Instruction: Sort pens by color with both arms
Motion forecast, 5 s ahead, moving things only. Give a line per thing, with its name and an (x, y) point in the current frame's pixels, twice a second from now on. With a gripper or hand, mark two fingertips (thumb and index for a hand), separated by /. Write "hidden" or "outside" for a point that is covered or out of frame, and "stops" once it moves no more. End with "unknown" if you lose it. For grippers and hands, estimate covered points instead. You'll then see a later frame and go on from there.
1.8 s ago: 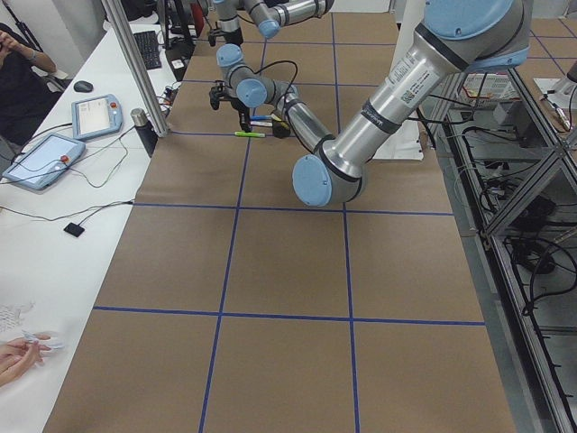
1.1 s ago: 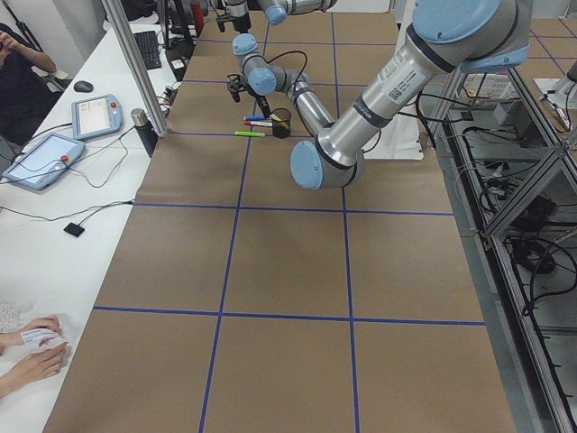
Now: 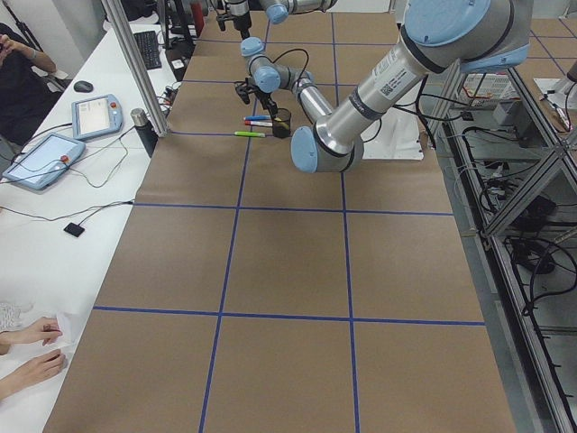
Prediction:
yellow marker: (280, 123) (280, 123) (280, 123) (280, 122) (280, 121) (270, 116) (258, 111) (245, 109) (224, 123) (223, 127) (227, 129)
clear plastic packet: (59, 333) (57, 334) (55, 337) (51, 351) (47, 365) stops
hand on the left: (43, 343)/(62, 334) (43, 343)/(60, 336) (43, 345)/(58, 339) (44, 356)/(62, 346) (45, 367)/(66, 353) outside outside outside outside outside outside
hand on the right: (47, 356)/(60, 350) (45, 356)/(62, 350) (44, 357)/(63, 351) (37, 372)/(53, 366) (30, 387)/(43, 381) outside outside outside outside outside outside
robot's left gripper: (274, 119)/(266, 110) (276, 120)/(270, 112) (276, 119)/(272, 113) (275, 118)/(273, 115) (275, 116)/(273, 114) (276, 107)/(274, 105) (261, 99)/(260, 97) (237, 102)/(236, 99) (216, 118)/(216, 115) (214, 122)/(213, 119) (223, 125)/(223, 122)

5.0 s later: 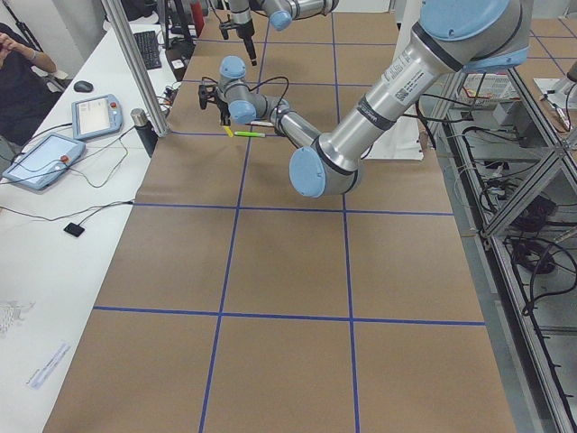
yellow marker: (227, 129) (228, 129) (228, 129) (230, 131) (232, 134) (229, 141) (227, 148) (225, 153) stops
robot's left gripper: (223, 125)/(223, 121) (224, 123)/(224, 119) (224, 123)/(225, 120) (228, 123)/(228, 120) (229, 124)/(230, 118) (230, 126)/(232, 116) (242, 127)/(243, 116) (252, 125)/(255, 115) (231, 144)/(237, 134) (201, 187)/(212, 174) (188, 240)/(201, 224)
robot's right gripper: (255, 66)/(251, 56) (255, 66)/(251, 56) (255, 66)/(251, 56) (255, 66)/(251, 56) (255, 66)/(251, 57) (255, 67)/(251, 57) (255, 67)/(251, 57) (252, 63)/(250, 53) (238, 45)/(238, 37) (233, 27)/(232, 20) (243, 11)/(242, 5)

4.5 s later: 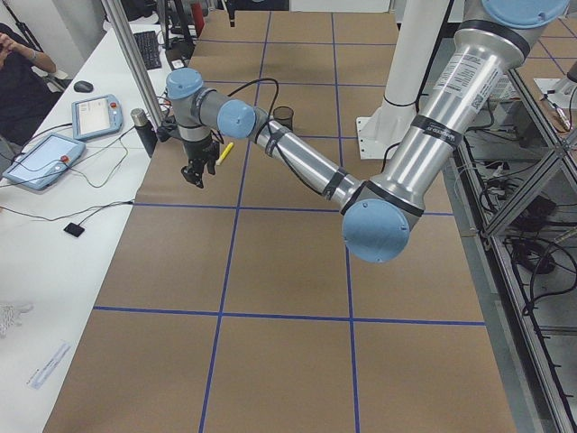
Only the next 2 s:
robot's left gripper: (201, 187)/(212, 174) (188, 240)/(201, 224) (200, 286)/(214, 267) (218, 305)/(233, 283) (220, 310)/(241, 279)
robot's right gripper: (233, 27)/(232, 20) (243, 11)/(242, 5) (256, 7)/(255, 1) (266, 3)/outside (270, 4)/outside

